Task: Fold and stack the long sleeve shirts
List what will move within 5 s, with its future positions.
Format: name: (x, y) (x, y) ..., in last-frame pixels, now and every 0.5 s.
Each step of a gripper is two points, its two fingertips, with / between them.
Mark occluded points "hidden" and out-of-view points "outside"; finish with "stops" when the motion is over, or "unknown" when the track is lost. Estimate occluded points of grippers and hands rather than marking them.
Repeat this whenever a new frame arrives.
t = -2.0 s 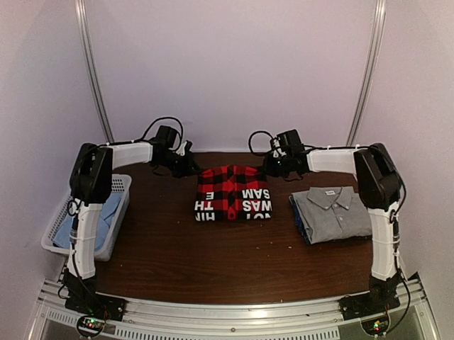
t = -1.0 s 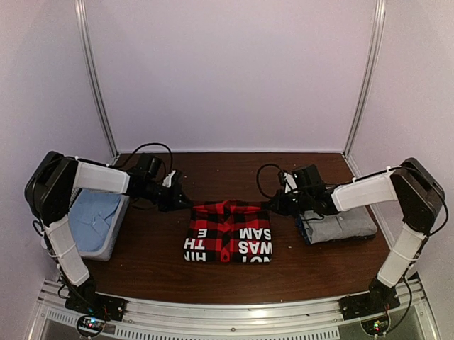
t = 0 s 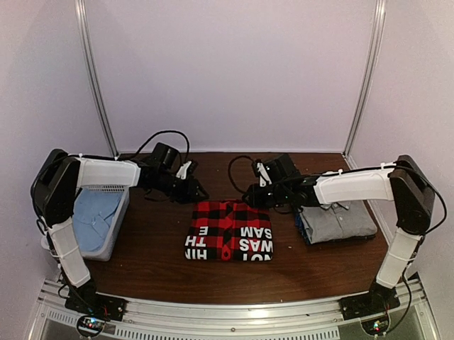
left gripper: (209, 196)/(206, 199) (223, 207)/(220, 210) (225, 203)/(222, 206) (215, 198)/(212, 201) (206, 194)/(203, 197) (204, 189)/(200, 192) (193, 206)/(189, 209) (192, 221)/(187, 226) (195, 227)/(190, 234) (201, 227)/(197, 234) (198, 227)/(195, 232)
right gripper: (242, 198)/(244, 202) (239, 212)/(243, 215) (251, 202)/(254, 206) (255, 199)/(258, 203) (255, 200)/(259, 204) (252, 216)/(256, 220) (254, 215)/(259, 221) (256, 227)/(261, 234) (259, 235)/(263, 244) (261, 220)/(264, 231) (258, 219)/(260, 227)

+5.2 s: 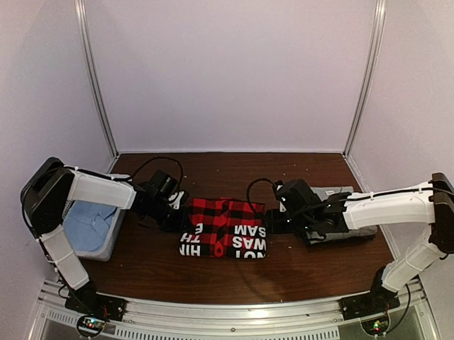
red and black plaid shirt: (224, 228) (206, 225) (192, 220) (180, 201) (173, 189) (182, 196) (198, 210) (214, 220) (214, 220) (215, 221) (216, 227)
left gripper: (195, 227)/(192, 232) (178, 219)/(176, 223) (169, 207)/(167, 210) (176, 184)/(174, 188) (186, 172)/(183, 176) (199, 183)/(196, 187) (222, 191)/(217, 196) (223, 194)/(216, 201) (186, 214)/(182, 218) (184, 239)/(180, 243) (185, 245)/(181, 249)
right gripper: (256, 220)/(258, 226) (236, 221)/(238, 226) (221, 225)/(223, 229) (196, 222)/(198, 226) (177, 216)/(178, 221) (189, 213)/(190, 219) (226, 205)/(230, 212) (251, 206)/(255, 214) (249, 216)/(252, 222) (248, 218)/(251, 223) (256, 221)/(259, 231)

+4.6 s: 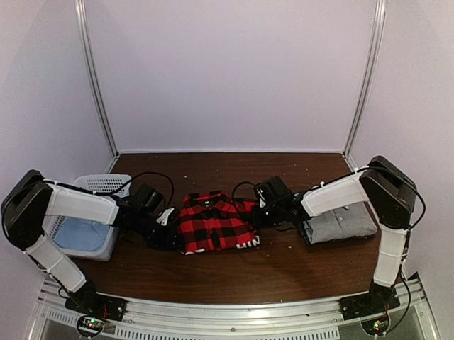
left gripper: (186, 245)/(182, 249) (184, 246)/(180, 249) (173, 228)/(169, 232) (171, 224)/(167, 228) (174, 225)/(169, 231) (177, 225)/(173, 230) (180, 221)/(177, 225) (187, 211)/(185, 213) (199, 200)/(197, 203) (202, 203)/(199, 206) (195, 204)/(192, 208)
right gripper: (247, 217)/(250, 222) (260, 223)/(263, 234) (260, 213)/(266, 225) (240, 204)/(245, 215) (233, 201)/(239, 212) (232, 205)/(238, 213) (234, 207)/(238, 213) (237, 198)/(240, 202) (247, 197)/(250, 202) (256, 202)/(260, 207) (255, 201)/(259, 207)

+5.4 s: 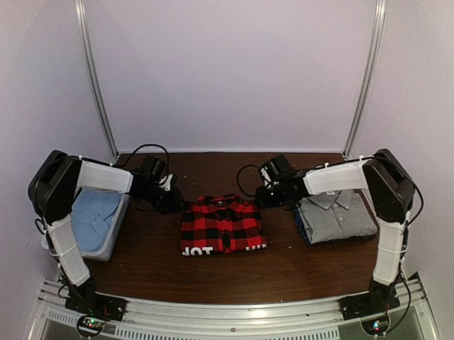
red and black plaid shirt: (223, 226) (223, 226) (223, 226) (223, 226) (223, 226) (223, 226) (223, 226) (223, 226) (221, 226) (214, 227) (191, 232)
left gripper: (189, 205)/(187, 210) (194, 193)/(192, 197) (215, 205)/(211, 210) (220, 205)/(216, 209) (203, 217)/(199, 221) (193, 234)/(190, 238) (196, 230)/(192, 235) (221, 216)/(216, 222) (234, 221)/(229, 227) (218, 223)/(213, 229) (191, 228)/(185, 235)
right gripper: (254, 200)/(258, 207) (246, 214)/(251, 221) (250, 237)/(255, 244) (240, 217)/(245, 225) (242, 204)/(247, 211) (246, 206)/(251, 213) (250, 200)/(256, 208) (263, 183)/(269, 193) (276, 175)/(282, 187) (282, 175)/(286, 188) (283, 183)/(287, 196)

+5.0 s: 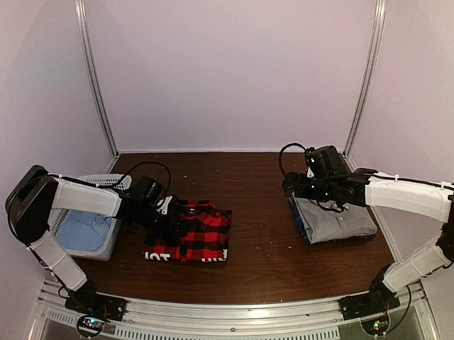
stack of folded shirts with gray top shirt: (332, 215) (332, 215) (332, 215) (332, 215) (328, 215) (305, 213) (284, 212) (276, 211) stops
left gripper: (189, 229)/(183, 235) (184, 232)/(178, 239) (207, 250)/(200, 256) (209, 239)/(202, 245) (209, 230)/(202, 236) (204, 227)/(198, 233) (197, 223)/(191, 230) (178, 214)/(172, 220) (163, 215)/(157, 221) (152, 216)/(147, 222) (150, 222)/(145, 228)
right gripper: (283, 184)/(287, 196) (291, 194)/(295, 205) (313, 182)/(311, 198) (335, 192)/(341, 208) (349, 201)/(362, 217) (325, 201)/(341, 218) (304, 202)/(321, 219) (294, 200)/(313, 216) (293, 197)/(310, 212) (277, 189)/(284, 199) (215, 210)/(221, 223)

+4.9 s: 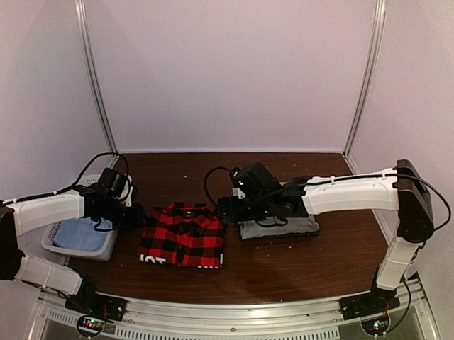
red and black plaid shirt: (184, 237) (184, 237) (184, 237) (183, 237) (183, 236) (183, 229) (188, 214) (229, 192) (260, 192) (277, 196) (277, 202)
left gripper: (150, 222)/(145, 227) (150, 225)/(145, 231) (152, 228)/(147, 238) (153, 233)/(149, 242) (154, 237)/(151, 243) (154, 223)/(152, 228) (159, 207)/(157, 210) (196, 189)/(194, 193) (228, 190)/(226, 193) (247, 193)/(245, 197) (245, 203)/(242, 209)
right gripper: (216, 208)/(221, 221) (212, 222)/(217, 235) (212, 223)/(216, 236) (212, 225)/(216, 234) (212, 225)/(215, 231) (209, 213)/(212, 218) (211, 191)/(214, 196) (251, 166)/(254, 171) (283, 169)/(286, 174) (300, 175)/(303, 180) (304, 182)/(307, 189)

